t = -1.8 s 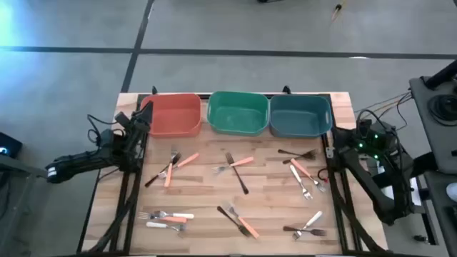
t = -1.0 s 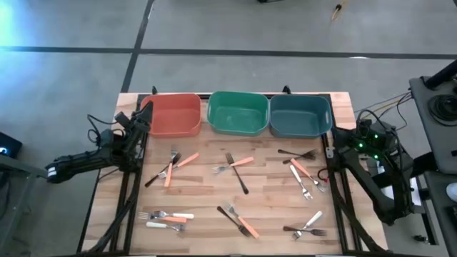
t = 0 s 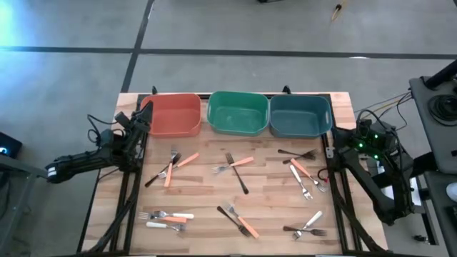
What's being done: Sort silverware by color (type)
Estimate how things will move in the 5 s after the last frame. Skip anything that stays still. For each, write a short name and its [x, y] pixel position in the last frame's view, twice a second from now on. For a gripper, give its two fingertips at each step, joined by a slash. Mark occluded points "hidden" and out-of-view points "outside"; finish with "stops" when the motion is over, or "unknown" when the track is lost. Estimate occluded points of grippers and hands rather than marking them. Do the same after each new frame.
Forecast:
robot's right gripper: [328, 128]/[332, 128] [328, 128]/[332, 128] [328, 128]/[332, 128] [329, 124]/[333, 124] [323, 107]/[328, 106] [318, 106]/[323, 104] [326, 123]/[331, 122] [308, 123]/[313, 121] [299, 143]/[304, 139] [308, 161]/[312, 157] [300, 169]/[304, 165]

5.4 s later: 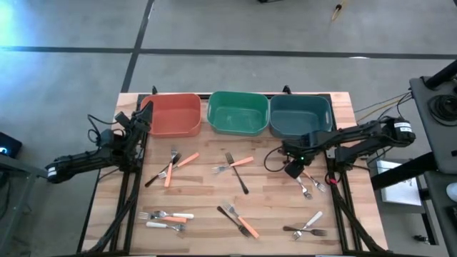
pink-handled fork: [308, 175] [308, 176] [309, 156] [310, 136] [309, 118] [301, 112] [293, 115] stops
white-handled fork: [300, 182] [298, 182] [298, 182] [298, 182] [298, 182] [298, 182] [298, 182] [298, 182] [298, 182] [296, 181] [292, 173]
robot's right gripper: [295, 170]/[299, 166] [294, 168]/[297, 165] [294, 166]/[296, 165] [283, 139]/[285, 136] [291, 103]/[293, 101] [293, 105]/[296, 101] [293, 133]/[298, 129] [294, 166]/[299, 161] [289, 171]/[293, 166] [287, 173]/[290, 169] [286, 173]/[286, 173]

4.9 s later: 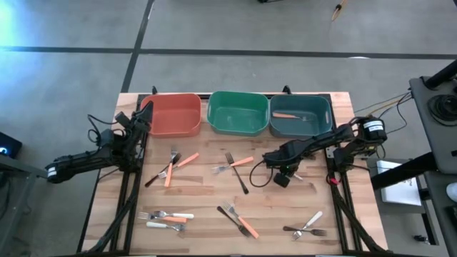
white-handled fork: [294, 175] [281, 166] [262, 141] [243, 116] [239, 119] stops
robot's left gripper: [153, 101]/[153, 102] [153, 101]/[153, 102] [153, 101]/[153, 102] [153, 101]/[153, 102] [152, 101]/[153, 102] [153, 101]/[153, 102] [157, 104]/[157, 105] [186, 136]/[188, 137] [182, 154]/[185, 157] [189, 154]/[191, 158] [195, 157]/[196, 161]
robot's right gripper: [287, 172]/[288, 172] [267, 158]/[268, 157] [236, 100]/[237, 100] [235, 102]/[235, 102] [233, 105]/[236, 101] [237, 100]/[240, 95] [254, 108]/[257, 104] [269, 121]/[273, 116] [287, 126]/[290, 123] stops

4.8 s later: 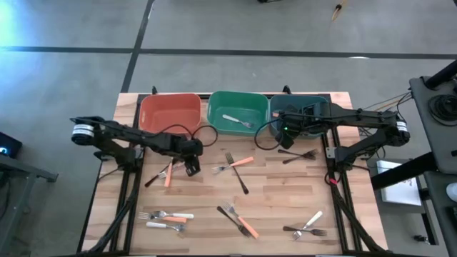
pink-handled fork: [179, 165] [180, 165] [179, 164] [180, 164] [190, 164] [205, 151] [213, 129] [223, 126] [233, 127] [237, 127] [237, 126]
pink-handled fork: [171, 167] [171, 167] [171, 167] [173, 167] [173, 162] [169, 158] stops
robot's left gripper: [194, 157]/[196, 161] [198, 154]/[200, 158] [191, 155]/[193, 159] [193, 159]/[194, 160] [201, 157]/[202, 159] [213, 143]/[214, 145] [217, 115]/[219, 116] [225, 115]/[227, 116] [235, 115]/[236, 116] [240, 113]/[242, 114] [241, 112]/[243, 113]
robot's right gripper: [288, 128]/[291, 124] [288, 128]/[291, 124] [288, 128]/[291, 124] [288, 127]/[291, 124] [288, 128]/[291, 125] [288, 128]/[291, 125] [259, 120]/[261, 117] [243, 110]/[247, 106] [236, 112]/[242, 107] [238, 111]/[244, 107] [241, 110]/[247, 106]

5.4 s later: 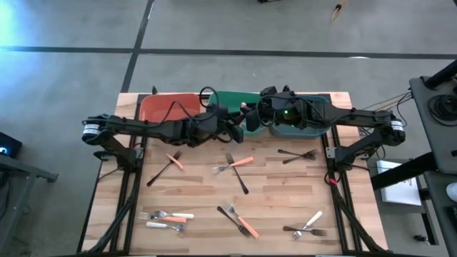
pink-handled fork: [237, 125] [238, 124] [248, 121] [274, 115] [300, 109] [300, 127] [299, 133] stops
robot's left gripper: [243, 113]/[245, 114] [244, 112]/[245, 113] [243, 111]/[246, 113] [242, 115]/[250, 124] [238, 120]/[245, 126] [222, 137]/[228, 144] [186, 154]/[186, 165] [178, 161]/[176, 171] [183, 161]/[180, 169] [182, 163]/[179, 169] [180, 168]/[179, 169]
robot's right gripper: [242, 107]/[247, 104] [243, 105]/[245, 103] [244, 104]/[245, 103] [273, 96]/[275, 95] [292, 99]/[294, 98] [294, 99]/[300, 94] [295, 101]/[300, 96] stops

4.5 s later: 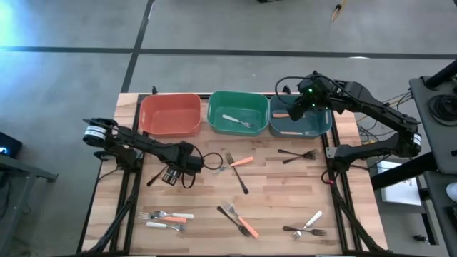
pink-handled fork: hidden hidden hidden hidden [247, 115] [257, 112] [263, 110] [278, 107] [293, 105] [298, 109] [294, 120]
robot's left gripper: [182, 163]/[179, 169] [180, 168]/[179, 169] [194, 164]/[194, 165] [236, 120]/[237, 121] [248, 98]/[249, 100] [261, 95]/[262, 96] [264, 93]/[265, 94] [260, 97]/[262, 99] [234, 97]/[238, 104] [222, 104]/[225, 111] [211, 115]/[215, 122]
robot's right gripper: [294, 102]/[299, 98] [294, 102]/[299, 98] [296, 103]/[301, 100] [277, 107]/[281, 104] [260, 108]/[262, 103] [255, 109]/[257, 104] [257, 107]/[258, 105] [258, 110]/[258, 109] [284, 102]/[285, 101] [298, 108]/[299, 107] [296, 112]/[301, 107]

